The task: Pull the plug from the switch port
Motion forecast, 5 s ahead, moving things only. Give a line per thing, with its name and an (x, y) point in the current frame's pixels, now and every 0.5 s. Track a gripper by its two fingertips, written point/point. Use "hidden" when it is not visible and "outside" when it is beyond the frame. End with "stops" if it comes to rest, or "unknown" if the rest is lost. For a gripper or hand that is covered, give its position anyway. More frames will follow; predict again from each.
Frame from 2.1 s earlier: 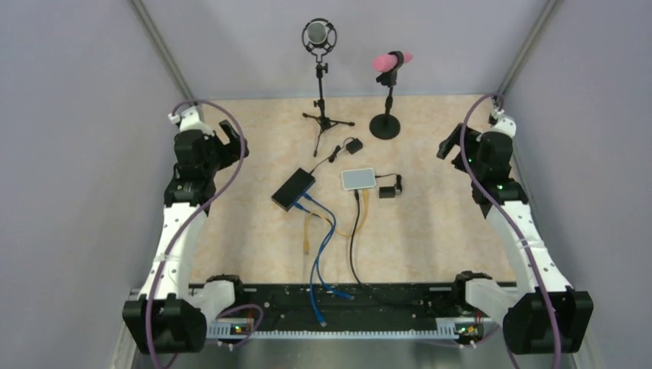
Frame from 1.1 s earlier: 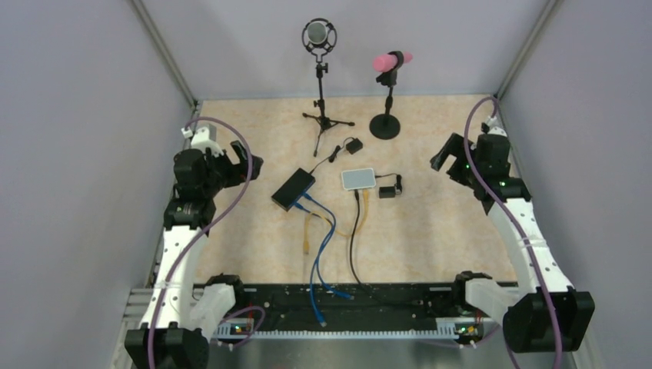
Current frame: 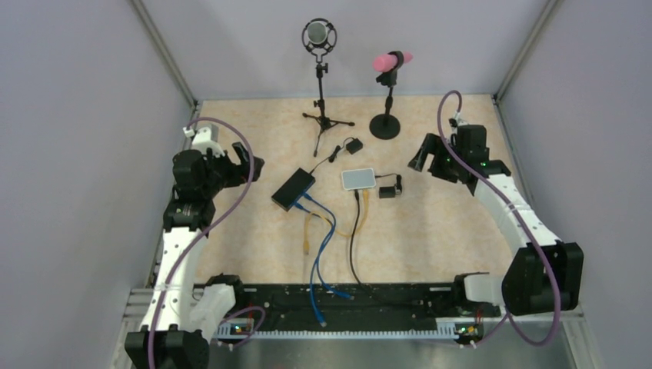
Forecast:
robot's left gripper: (236, 165)/(262, 160) (243, 166)/(268, 163) (246, 170)/(271, 167) (263, 173)/(288, 174) (315, 167)/(339, 182) (345, 160)/(360, 179) (347, 170)/(358, 189) (349, 170)/(360, 190) (349, 170)/(360, 190) (349, 171)/(358, 188) (344, 179)/(354, 195)
robot's right gripper: (410, 165)/(432, 172) (399, 171)/(415, 177) (371, 179)/(387, 180) (369, 180)/(386, 179) (382, 175)/(399, 180) (401, 155)/(419, 161) (413, 153)/(432, 162) (412, 163)/(430, 172) (409, 165)/(428, 174) (404, 169)/(423, 178) (395, 169)/(411, 178)

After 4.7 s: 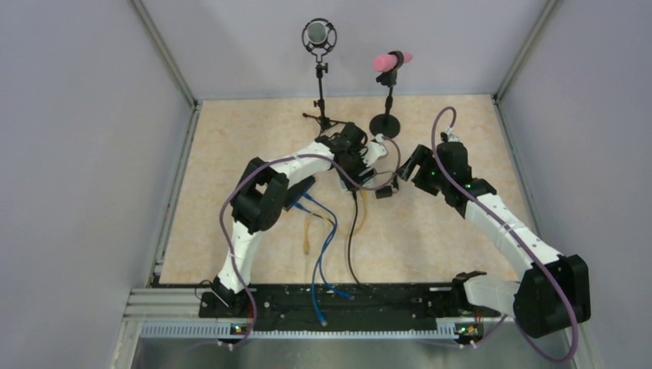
white network switch: (357, 180) (349, 188) (352, 190) stops
robot's left gripper: (348, 172)/(358, 189) (343, 182)/(354, 198) (345, 183)/(357, 199) (344, 184)/(356, 200) stops
robot's right gripper: (398, 171)/(416, 180) (398, 166)/(411, 177) (389, 171)/(397, 182) (375, 175)/(380, 182) (368, 177)/(373, 184) (380, 177)/(388, 184) (375, 174)/(384, 180) (369, 184)/(377, 190) (367, 182)/(371, 187) (366, 181)/(368, 185) (364, 182)/(366, 185)

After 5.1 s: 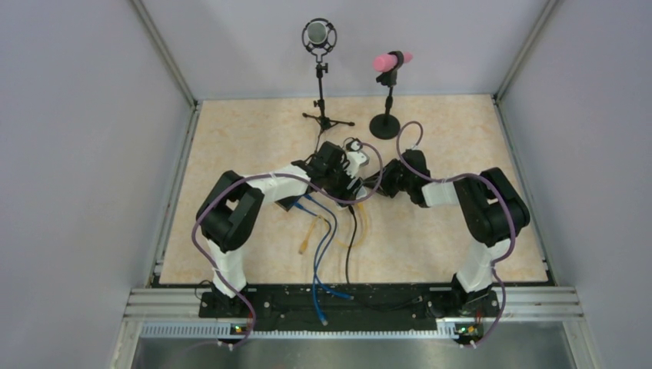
robot's right gripper: (364, 181)/(366, 184) (366, 181)/(366, 182) (366, 180)/(367, 181) (369, 181)/(369, 181) (370, 181)/(370, 181) (371, 181)/(371, 182) (371, 181)/(371, 181) (372, 179)/(372, 180) (376, 178)/(376, 178) (389, 169)/(389, 170) (390, 172)/(398, 179)

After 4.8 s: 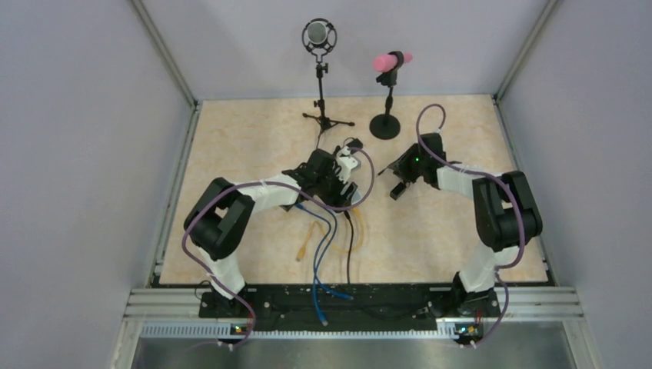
white network switch: (345, 199) (345, 199) (345, 199) (348, 198) (354, 195) stops
black power adapter with cord: (399, 186) (399, 186) (399, 186) (421, 182) stops
robot's left gripper: (336, 193)/(349, 207) (335, 194)/(349, 207) (335, 194)/(349, 207) (339, 191)/(353, 204) (345, 187)/(363, 202) (338, 190)/(358, 203) (329, 194)/(348, 207) (336, 183)/(350, 203) (337, 191)/(348, 213) (340, 191)/(350, 208) (341, 190)/(351, 207)
robot's right gripper: (390, 167)/(394, 171) (384, 163)/(396, 170) (368, 184)/(382, 189) (401, 178)/(415, 185) (395, 182)/(407, 189) (385, 194)/(396, 201) (369, 199)/(381, 204) (370, 202)/(382, 208) (371, 204)/(383, 210) (369, 204)/(380, 210) (366, 204)/(374, 208)

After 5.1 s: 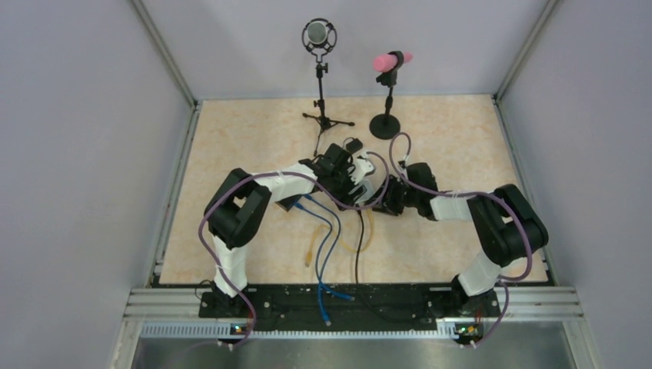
white network switch: (359, 195) (359, 195) (359, 195) (359, 194) (359, 193) (361, 190) (357, 188) (352, 188) (347, 190) stops
yellow ethernet cable: (342, 244) (342, 244) (343, 244) (344, 244) (345, 244) (348, 243) (352, 244) (367, 233) (389, 226) (400, 221) (395, 219)
robot's left gripper: (341, 191)/(352, 207) (343, 193)/(353, 209) (341, 192)/(353, 207) (342, 193)/(353, 208) (342, 192)/(354, 206) (344, 191)/(356, 204) (340, 187)/(353, 200) (336, 187)/(350, 200) (331, 189)/(345, 202) (326, 194)/(341, 207) (326, 194)/(341, 207)
robot's right gripper: (366, 204)/(372, 208) (365, 208)/(366, 208) (365, 206)/(366, 207) (362, 202)/(366, 206) (365, 203)/(365, 204) (370, 202)/(370, 202) (375, 207)/(376, 207) (396, 188)/(397, 188) (427, 181)/(428, 182) (442, 167)/(443, 167) (404, 183)/(405, 183)

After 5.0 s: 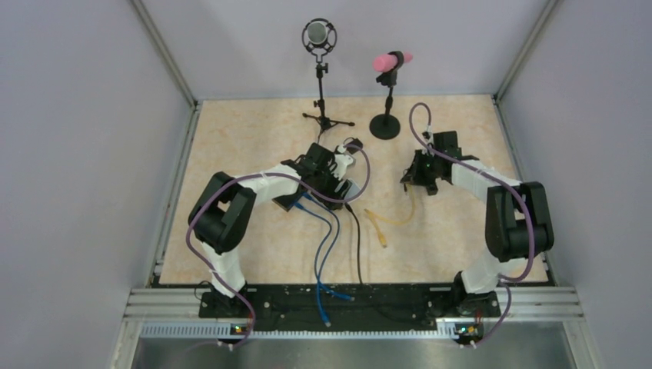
yellow ethernet cable: (394, 219) (393, 209) (393, 208) (393, 208) (394, 210) (397, 212) (401, 213) (414, 206) (419, 213) stops
robot's right gripper: (403, 182)/(404, 182) (391, 171)/(399, 172) (393, 154)/(405, 156) (375, 201)/(386, 201) (385, 205)/(386, 205) (379, 209)/(388, 207) (384, 213)/(386, 213) (405, 199)/(406, 199) (420, 186)/(423, 186) (400, 175)/(414, 180) (373, 197)/(385, 201)

